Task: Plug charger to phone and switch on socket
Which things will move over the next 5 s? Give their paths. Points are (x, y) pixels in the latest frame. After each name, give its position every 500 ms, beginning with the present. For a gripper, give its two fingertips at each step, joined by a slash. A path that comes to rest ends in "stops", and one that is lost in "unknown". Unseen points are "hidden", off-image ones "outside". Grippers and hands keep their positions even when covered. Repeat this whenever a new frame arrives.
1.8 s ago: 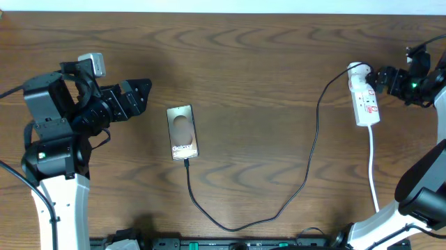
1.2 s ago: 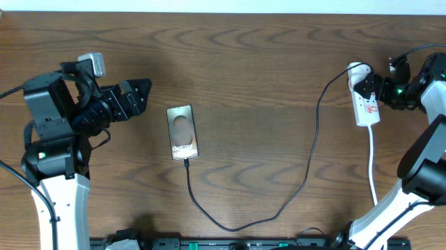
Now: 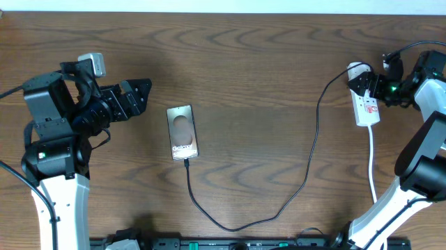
robot's right gripper: (349, 83)/(372, 91) (347, 82)/(370, 89) (348, 82)/(370, 89) (347, 83)/(369, 90) (345, 82)/(369, 90) (353, 86)/(379, 97) (369, 89)/(397, 107) (367, 97)/(395, 117) (381, 87)/(412, 108) stops

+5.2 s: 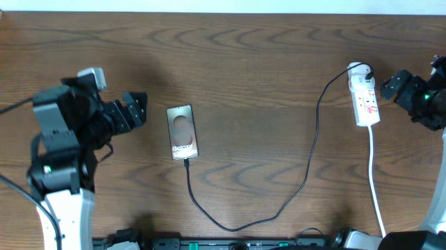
robot's left gripper: (115, 100)/(146, 93) (102, 102)/(141, 102) (103, 119)/(143, 122) (112, 136)/(148, 137) (112, 144)/(147, 143) stops
robot's right gripper: (383, 86)/(414, 107) (383, 86)/(414, 107) (383, 86)/(414, 107) (383, 86)/(414, 107) (383, 86)/(414, 107) (383, 86)/(414, 107) (383, 86)/(414, 107) (383, 86)/(414, 107) (385, 61)/(425, 74) (335, 113)/(378, 110) (328, 138)/(368, 137)

